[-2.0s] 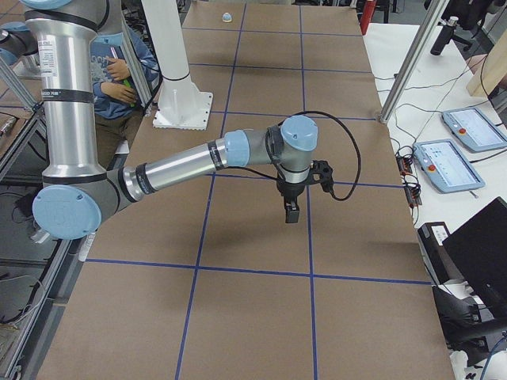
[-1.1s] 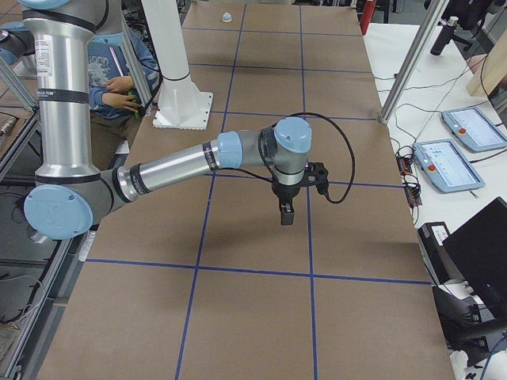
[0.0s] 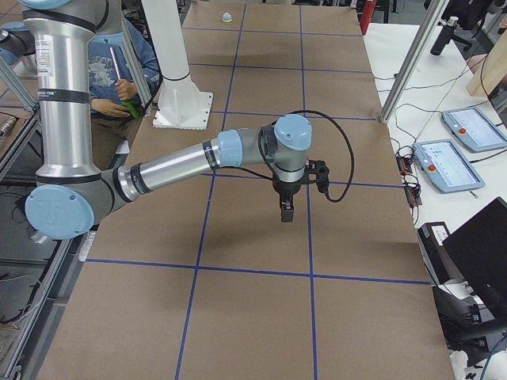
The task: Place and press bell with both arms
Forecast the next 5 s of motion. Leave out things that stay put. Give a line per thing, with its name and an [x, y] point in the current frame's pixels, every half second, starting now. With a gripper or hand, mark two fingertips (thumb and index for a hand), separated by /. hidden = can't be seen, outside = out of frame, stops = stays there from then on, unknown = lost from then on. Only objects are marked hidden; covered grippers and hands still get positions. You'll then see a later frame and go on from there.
robot's left gripper: outside/[263, 1] [256, 2]/[255, 9] [245, 5]/[243, 12] [239, 8]/[236, 14] [232, 9]/[228, 14] [230, 10]/[225, 15] [230, 12]/[226, 17] stops
robot's right gripper: [283, 195]/[285, 220] [282, 191]/[285, 216] [280, 186]/[284, 210] [276, 183]/[281, 207] [275, 183]/[280, 206] [274, 183]/[279, 206] stops

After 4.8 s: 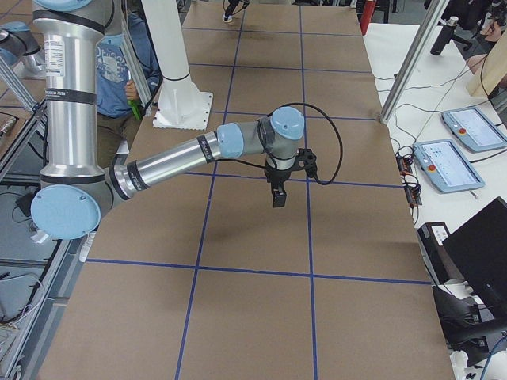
small blue and white bell: [227, 17] [227, 17] [227, 17] [230, 18] [247, 26] [264, 33] [272, 51] [275, 68] hidden hidden hidden
human hand on the left: outside outside outside outside outside [118, 63]/[123, 68] [116, 60]/[121, 66] [114, 57]/[120, 64] stops
robot's left gripper: [228, 14]/[224, 19] [227, 15]/[224, 19] [226, 16]/[223, 19] [227, 16]/[224, 19] [241, 23]/[238, 26] [263, 31]/[261, 35] [275, 49]/[274, 54] [278, 76]/[277, 83] [281, 98]/[282, 107] [282, 103]/[282, 112] [281, 107]/[281, 115]
robot's right gripper: [270, 183]/[276, 206] [270, 183]/[276, 206] [270, 182]/[276, 205] [270, 182]/[275, 205] [271, 179]/[277, 202] [272, 175]/[277, 197] [278, 169]/[284, 190] [281, 166]/[288, 187] stops

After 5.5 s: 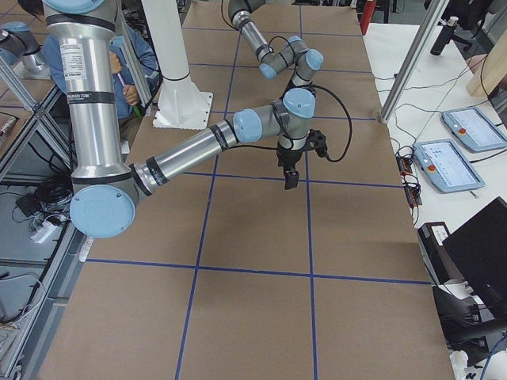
human hand on the left: [114, 54]/[120, 62] [114, 54]/[120, 62] [115, 54]/[120, 62] [112, 57]/[117, 64] [107, 62]/[112, 67] [109, 58]/[115, 65] [112, 55]/[118, 63] stops
robot's left gripper: [280, 108]/[280, 116] [279, 109]/[279, 117] [279, 108]/[280, 118] [286, 100]/[287, 110] [290, 76]/[291, 84] [285, 51]/[283, 57] [282, 44]/[281, 50] stops
robot's right gripper: [281, 167]/[288, 187] [281, 167]/[288, 188] [281, 167]/[288, 188] [285, 158]/[290, 178] [281, 128]/[283, 145] [268, 104]/[267, 117] [271, 105]/[270, 112] [274, 109]/[274, 109] [278, 107]/[278, 107] stops

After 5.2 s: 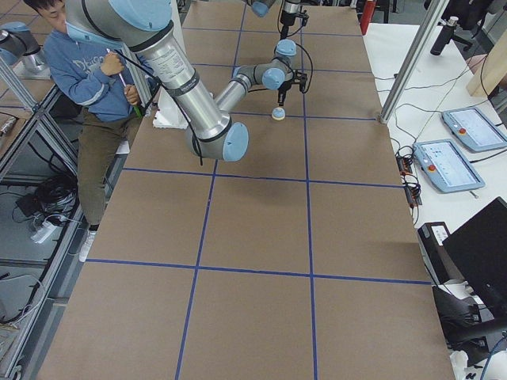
human hand on the left: [113, 52]/[120, 60] [112, 53]/[119, 61] [112, 54]/[118, 61] [113, 53]/[119, 61] [113, 52]/[120, 60] [113, 52]/[120, 60] [113, 52]/[120, 60] [113, 53]/[120, 61] [117, 60]/[123, 68] [122, 71]/[127, 77] [127, 80]/[130, 85]
robot's left gripper: [282, 42]/[280, 49] [282, 41]/[280, 47] [282, 28]/[280, 34] [282, 1]/[277, 7] outside outside stops
robot's right gripper: [281, 106]/[281, 106] [281, 119]/[281, 119] [283, 148]/[283, 160] [278, 183]/[281, 206] [267, 206]/[269, 231] [269, 216]/[269, 243] [275, 218]/[273, 244] [278, 217]/[275, 243] [274, 220]/[271, 246] [277, 227]/[276, 253] [283, 223]/[283, 249]

